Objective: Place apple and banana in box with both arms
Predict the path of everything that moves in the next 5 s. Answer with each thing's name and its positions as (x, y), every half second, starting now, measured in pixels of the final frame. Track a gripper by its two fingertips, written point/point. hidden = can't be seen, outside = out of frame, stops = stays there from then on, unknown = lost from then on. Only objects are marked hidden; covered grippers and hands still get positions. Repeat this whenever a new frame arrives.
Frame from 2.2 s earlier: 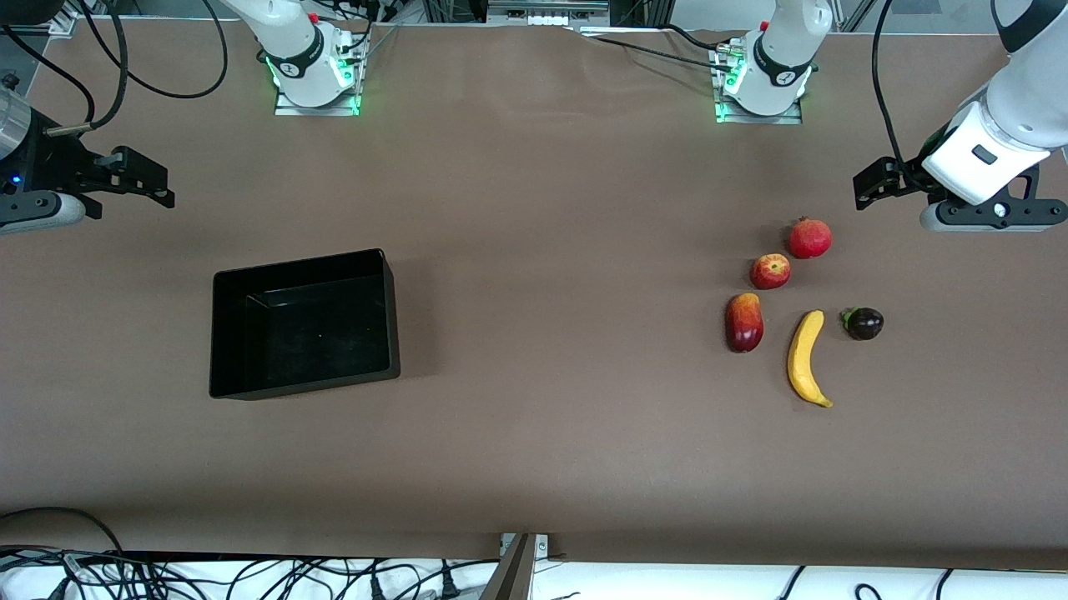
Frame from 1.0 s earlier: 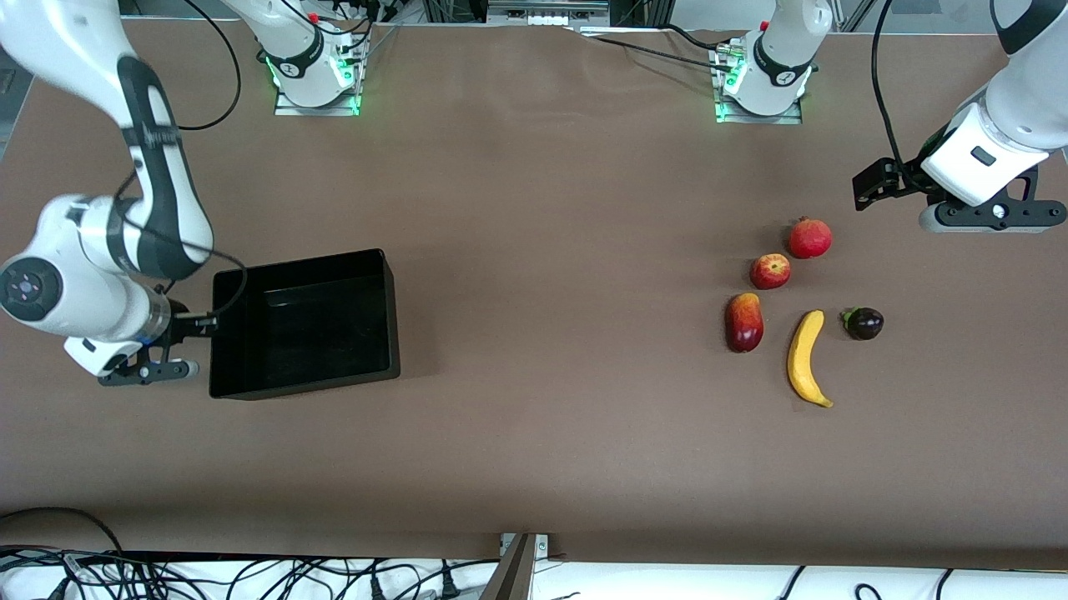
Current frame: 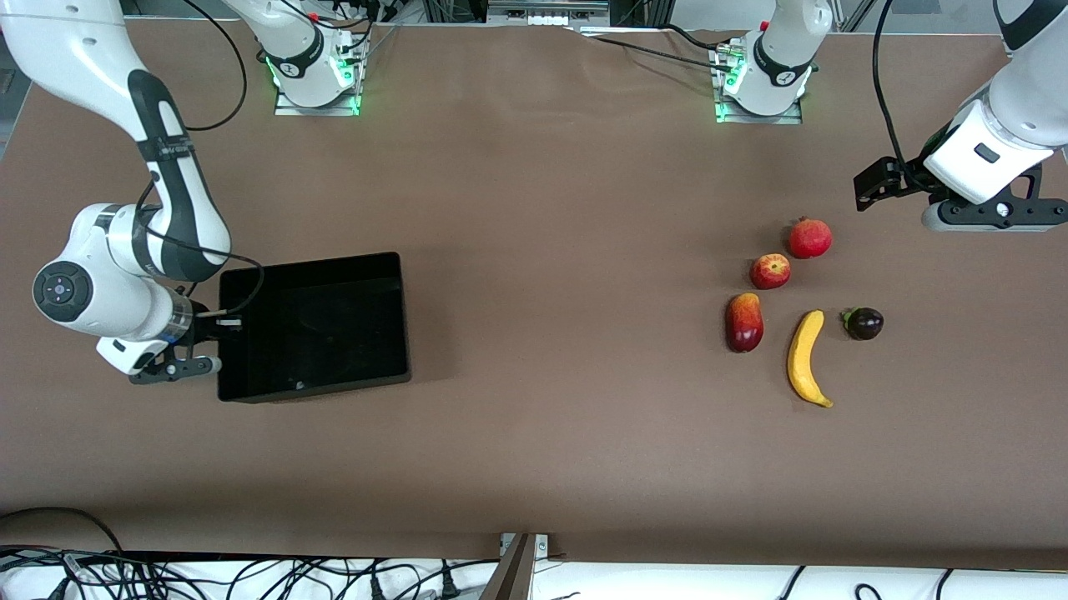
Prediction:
black box: (314, 327) (429, 322) (575, 302) (603, 313) stops
robot's left gripper: (860, 205)/(927, 205) (860, 206)/(927, 206) (860, 206)/(927, 206) (859, 206)/(926, 206) (861, 206)/(928, 206) (856, 208)/(923, 208) (782, 272)/(834, 274) (754, 283)/(799, 286) (747, 276)/(782, 279) stops
robot's right gripper: (230, 336)/(233, 335) (344, 330)/(347, 330) (486, 296)/(488, 296) (520, 305)/(523, 305) (472, 311)/(509, 314) (230, 259)/(291, 262) (148, 200)/(211, 202) (149, 202)/(212, 202) stops

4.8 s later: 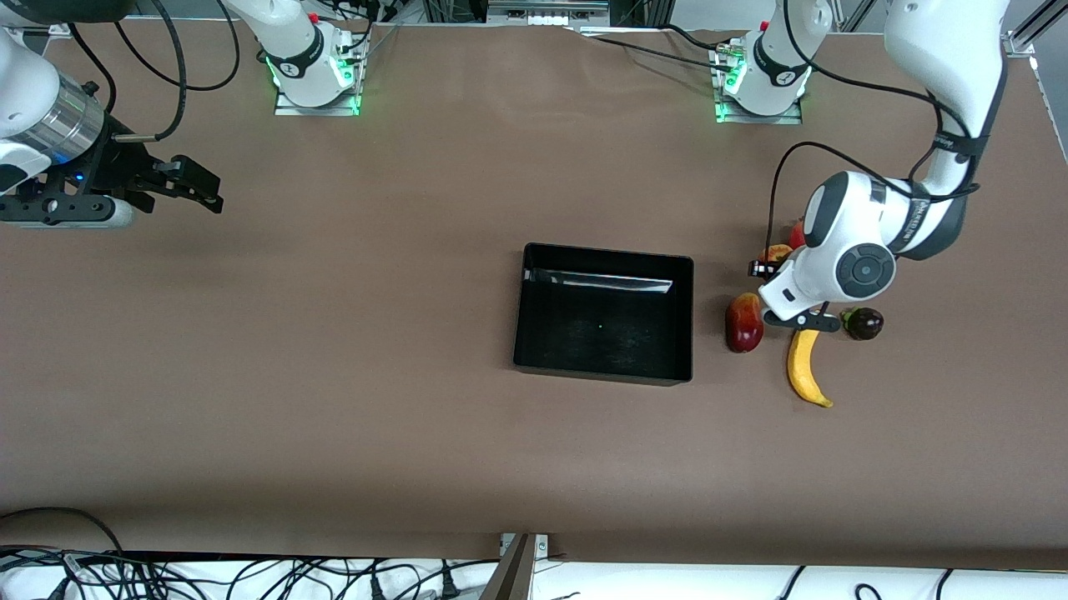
red-yellow apple: (778, 262) (725, 253) (656, 265) (645, 279) (646, 290) (646, 290) (646, 290) (646, 290) hidden hidden hidden
yellow banana: (806, 358) (806, 358) (806, 358) (806, 358) (806, 358) (806, 358) (806, 358) (809, 357) (742, 342) (662, 324) (592, 309)
robot's left gripper: (759, 272)/(790, 275) (702, 262)/(734, 264) (640, 284)/(671, 283) (628, 293)/(658, 292) (645, 303)/(692, 300) (776, 329)/(830, 332) (779, 357)/(825, 364) (792, 356)/(816, 360) (787, 343)/(804, 346) (663, 307)/(680, 310) (578, 311)/(593, 313)
robot's right gripper: (154, 207)/(217, 207) (155, 207)/(217, 207) (159, 207)/(221, 207) (160, 207)/(223, 206) (160, 207)/(223, 207) (161, 207)/(224, 207) (161, 208)/(224, 207) (161, 209)/(223, 208) (148, 213)/(213, 214) (136, 218)/(203, 219) (137, 219)/(204, 220)

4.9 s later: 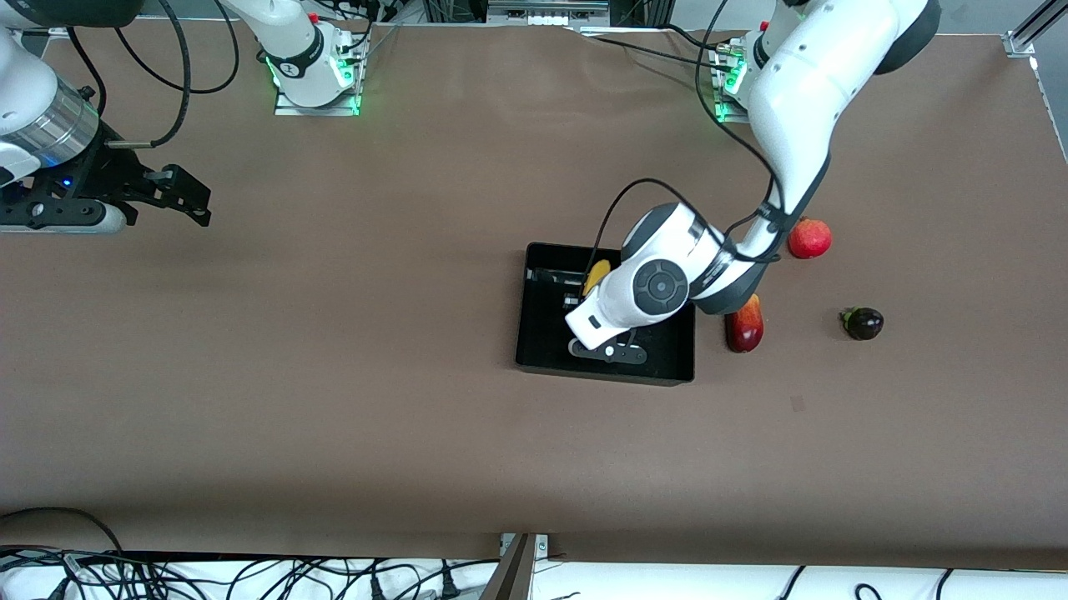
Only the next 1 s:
robot's left gripper: (580, 309)/(595, 312) (570, 319)/(603, 323) (689, 305)/(744, 303)

